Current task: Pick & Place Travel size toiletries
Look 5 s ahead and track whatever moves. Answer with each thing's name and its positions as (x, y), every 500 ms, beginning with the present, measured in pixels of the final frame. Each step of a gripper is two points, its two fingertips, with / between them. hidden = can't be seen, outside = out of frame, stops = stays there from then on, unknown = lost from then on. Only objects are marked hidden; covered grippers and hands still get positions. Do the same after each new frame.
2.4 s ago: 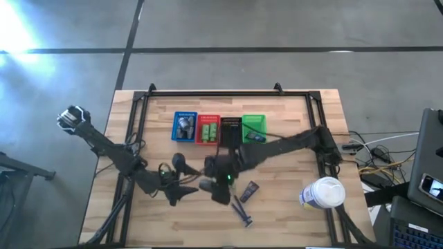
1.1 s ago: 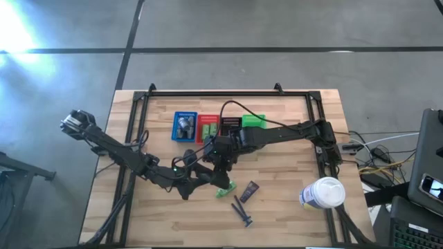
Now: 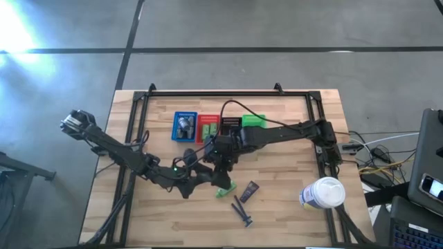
gray toiletry bottle: (216, 178) (203, 158) (189, 138) (181, 125) (183, 119) (183, 116) (182, 116) (182, 116) (181, 116) hidden (181, 116)
robot's left gripper: (211, 169)/(210, 179) (193, 145)/(197, 154) (179, 130)/(186, 131) (178, 126)/(185, 124) (184, 122)/(191, 122) (184, 132)/(191, 132) (185, 126)/(193, 126) (185, 127)/(194, 127) (183, 124)/(193, 126) (187, 124)/(196, 129) (191, 164)/(193, 174)
robot's right gripper: (213, 184)/(214, 176) (223, 154)/(230, 138) (242, 136)/(253, 125) (244, 140)/(255, 130) (244, 139)/(256, 128) (244, 138)/(255, 129) (244, 138)/(255, 128) (244, 139)/(255, 128) (245, 139)/(256, 129) (248, 148)/(258, 135) (264, 192)/(261, 177)

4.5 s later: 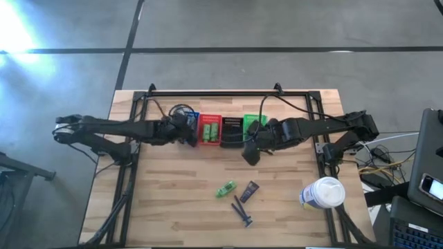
dark toiletry tube: (249, 192) (249, 192) (249, 192) hidden hidden hidden (255, 126) stops
robot's left gripper: (187, 124)/(196, 129) (191, 164)/(193, 174) (190, 165)/(193, 175) (191, 162)/(194, 171) (191, 162)/(194, 171) (192, 159)/(195, 169) (193, 158)/(197, 168) (193, 157)/(197, 166) (193, 159)/(197, 168) (194, 167)/(197, 176) (208, 175)/(212, 185)
robot's right gripper: (248, 148)/(258, 135) (264, 192)/(261, 177) (258, 202)/(249, 189) (251, 206)/(243, 195) (249, 200)/(245, 194) (242, 163)/(244, 159) (248, 118)/(251, 117) (250, 120)/(257, 118) (251, 152)/(256, 144) (258, 185)/(263, 177) (282, 197)/(292, 190)

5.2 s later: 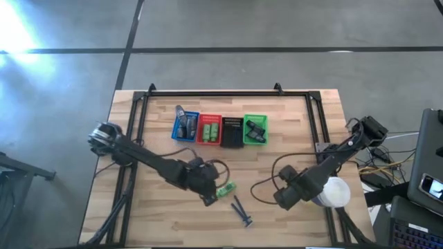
green toiletry bottle: (226, 190) hidden hidden hidden hidden (216, 143) (208, 133) stops
robot's left gripper: (213, 177)/(218, 188) (225, 186)/(227, 198) (223, 182)/(228, 195) (222, 183)/(229, 195) (223, 180)/(226, 188) (210, 137)/(216, 140) (205, 128)/(212, 129) (210, 126)/(220, 130) (207, 158)/(214, 168) (194, 171)/(200, 183) (188, 171)/(190, 185)
robot's right gripper: (287, 194)/(298, 186) (273, 182)/(283, 174) (274, 175)/(285, 164) (276, 174)/(285, 164) (275, 171)/(285, 161) (276, 151)/(286, 145) (274, 153)/(285, 146) (268, 169)/(277, 159) (254, 190)/(260, 180) (246, 199)/(254, 189) (239, 206)/(248, 197)

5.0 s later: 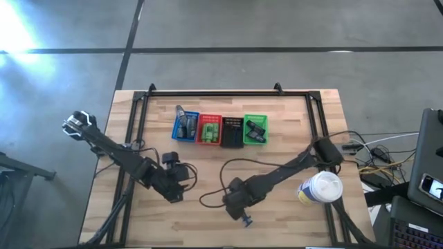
dark blue razor: (242, 209) (243, 208) (238, 185) (234, 159) (232, 133) hidden (232, 135) stops
dark blue razor: (242, 215) (235, 215) (234, 216) (234, 216) (234, 216) (234, 216) (234, 216) (234, 216) (238, 213) (239, 194) (233, 154)
robot's left gripper: (188, 171)/(190, 185) (181, 166)/(183, 179) (177, 161)/(179, 174) (176, 154)/(180, 166) (176, 151)/(180, 163) (176, 151)/(180, 162) (176, 151)/(180, 163) stops
robot's right gripper: (239, 206)/(248, 197) (241, 207)/(247, 202) (245, 203)/(245, 203) (229, 133)/(230, 133) (229, 131)/(231, 131) (229, 139)/(235, 136) (237, 196)/(245, 190) (231, 218)/(239, 212) (242, 214)/(245, 212) (243, 206)/(243, 206) (229, 140)/(229, 140)

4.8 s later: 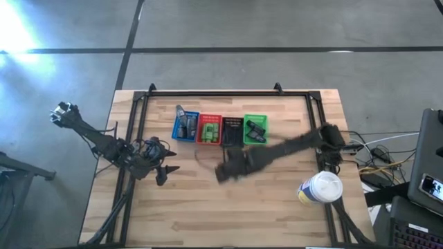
dark blue razor: (234, 169) (230, 132) stops
robot's left gripper: (176, 154)/(179, 166) (176, 154)/(179, 166) (175, 149)/(178, 160) (170, 137)/(171, 148) (161, 130)/(160, 141) (165, 133)/(167, 141) (165, 131)/(167, 140) (166, 133)/(168, 142) (172, 138)/(174, 146) (173, 133)/(173, 142) (173, 134)/(173, 142)
robot's right gripper: (232, 169)/(232, 169) (230, 131)/(230, 131) (229, 131)/(236, 130) (219, 137)/(227, 130) (229, 148)/(235, 142) (245, 151)/(248, 148) (262, 141)/(262, 139) (268, 147)/(268, 146) (271, 150)/(271, 149) (279, 143)/(278, 142) (281, 139)/(280, 138)

